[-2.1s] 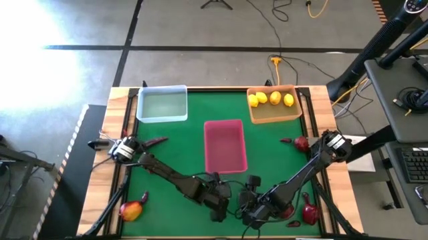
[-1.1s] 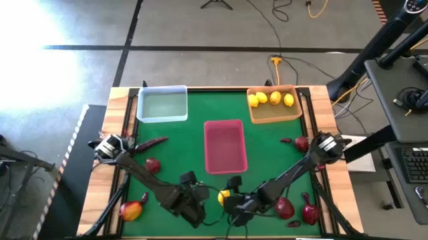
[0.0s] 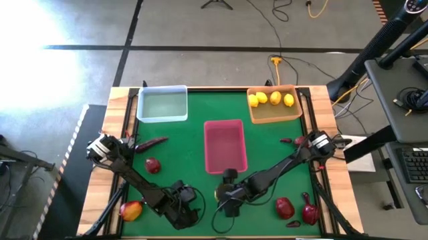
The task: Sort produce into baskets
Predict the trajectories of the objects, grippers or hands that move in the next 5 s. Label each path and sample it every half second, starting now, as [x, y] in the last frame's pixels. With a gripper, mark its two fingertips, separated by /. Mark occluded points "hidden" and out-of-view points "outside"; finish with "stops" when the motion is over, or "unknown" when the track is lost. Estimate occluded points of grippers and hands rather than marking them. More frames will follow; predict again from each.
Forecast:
yellow lemon: [221, 195] hidden hidden [263, 107] [263, 109] stops
robot's left gripper: [195, 194]/[201, 208] [195, 190]/[200, 205] [184, 186]/[189, 201] [178, 174]/[185, 186] [175, 155]/[184, 167] [157, 158]/[164, 172] [151, 166]/[144, 183] [155, 158]/[146, 174] [157, 162]/[150, 173] [184, 162]/[182, 174] [231, 143]/[235, 153]
robot's right gripper: [220, 201]/[219, 187] [240, 152]/[247, 139] [258, 108]/[270, 105] [258, 107]/[270, 106] [256, 110]/[269, 107] [246, 113]/[259, 109] [237, 149]/[250, 140] [234, 164]/[247, 154] [234, 165]/[246, 154] [242, 170]/[248, 152] [259, 194]/[262, 174]

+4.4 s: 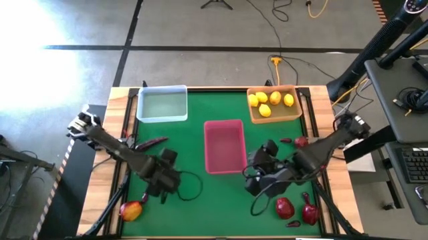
large red apple: [285, 208] [285, 208] [285, 208] [285, 208] [285, 208] [285, 208] [285, 208] [285, 208] hidden [284, 209] [248, 178]
robot's left gripper: [172, 166]/[168, 177] [229, 142]/[233, 153] [231, 141]/[238, 150] [230, 141]/[236, 150] [228, 138]/[236, 149] [230, 136]/[238, 148] [236, 139]/[243, 154] [246, 141]/[253, 158] [227, 145]/[233, 162] [212, 143]/[218, 159] [199, 144]/[201, 163]
robot's right gripper: [240, 171]/[248, 154] [257, 192]/[259, 172] [251, 178]/[258, 161] [243, 162]/[246, 154] [247, 169]/[248, 167] [262, 179]/[263, 173] [281, 206]/[283, 193] [285, 220]/[299, 211] [279, 214]/[295, 209] [275, 212]/[289, 210] [232, 185]/[244, 186]

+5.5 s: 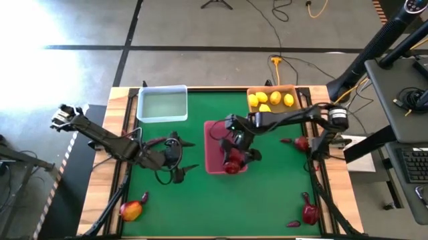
large red apple: [233, 163] [229, 161] [224, 163] stops
dark red apple: [302, 143] [302, 143] [302, 143] [301, 144] [301, 144] [301, 145] [273, 136] [233, 128] [229, 133] stops
robot's left gripper: [196, 146]/[199, 164] [196, 146]/[199, 164] [196, 142]/[200, 160] [204, 138]/[210, 154] [213, 140]/[220, 156] [206, 133]/[215, 148] [181, 132]/[190, 147] [188, 134]/[195, 148] [183, 141]/[191, 154] [181, 139]/[190, 152] [191, 136]/[200, 151]
robot's right gripper: [224, 164]/[238, 169] [222, 161]/[237, 166] [236, 153]/[252, 156] [282, 142]/[297, 134] [295, 147]/[306, 136] [296, 149]/[304, 140] [266, 142]/[271, 133] [229, 132]/[231, 121] [226, 137]/[228, 126] [228, 136]/[230, 122] [255, 184]/[260, 169]

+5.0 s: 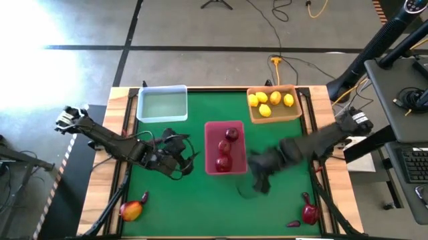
glossy purple-red fruit: [310, 214] [310, 214] [310, 214] [293, 216] [278, 207] [263, 197] [237, 155] [236, 152] [233, 156] [237, 158] [234, 155]
robot's left gripper: [191, 136]/[200, 151] [199, 142]/[206, 158] [200, 145]/[206, 161] [200, 145]/[206, 161] [200, 145]/[207, 161] [198, 145]/[205, 161] [190, 140]/[195, 154] [191, 144]/[197, 150] [188, 133]/[195, 136] [187, 134]/[194, 139] [181, 148]/[190, 155]
robot's right gripper: [255, 184]/[260, 169] [294, 215]/[312, 213] [304, 219]/[323, 217] [285, 215]/[303, 214] [275, 209]/[291, 208] [263, 207]/[275, 203] [229, 159]/[234, 147] [228, 158]/[228, 146] [228, 162]/[226, 150] stops

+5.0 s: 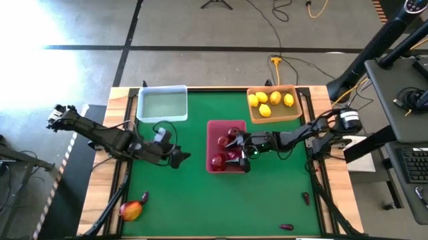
red-orange pomegranate: [131, 211] [131, 211] [131, 211] [132, 212] [134, 215] [150, 203] [185, 174] [198, 145] [206, 121] [214, 119] [221, 129]
robot's left gripper: [181, 148]/[190, 155] [165, 168]/[175, 177] [137, 203]/[144, 218] [124, 206]/[131, 221] [123, 214]/[130, 228] [143, 210]/[151, 222] [185, 181]/[195, 189] [201, 144]/[209, 148] [204, 129]/[213, 128] [216, 128]/[225, 123] [214, 133]/[223, 128]
robot's right gripper: [226, 161]/[226, 147] [232, 156]/[233, 142] [231, 151]/[233, 137] [230, 149]/[234, 136] [231, 153]/[234, 140] [237, 157]/[239, 142] [249, 163]/[248, 146] [264, 167]/[265, 149] [260, 158]/[266, 142] [259, 155]/[266, 142] [259, 153]/[266, 141]

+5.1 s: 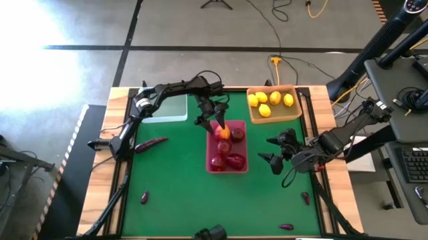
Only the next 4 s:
long purple eggplant: [151, 144] [151, 144] [151, 144] [151, 144] [151, 144] hidden [168, 91] [169, 93] hidden
robot's left gripper: [214, 134]/[223, 129] [207, 130]/[215, 132] [164, 146]/[170, 156] [139, 145]/[146, 155] [143, 142]/[147, 151] [147, 141]/[149, 146] [163, 91]/[164, 96] [164, 95]/[165, 99] [161, 83]/[165, 93]
robot's right gripper: [259, 153]/[266, 141] [261, 155]/[268, 141] [262, 158]/[268, 143] [259, 155]/[266, 141] [241, 147]/[249, 136] [232, 153]/[242, 140] [227, 145]/[238, 133] [231, 157]/[242, 146] [233, 156]/[244, 145]

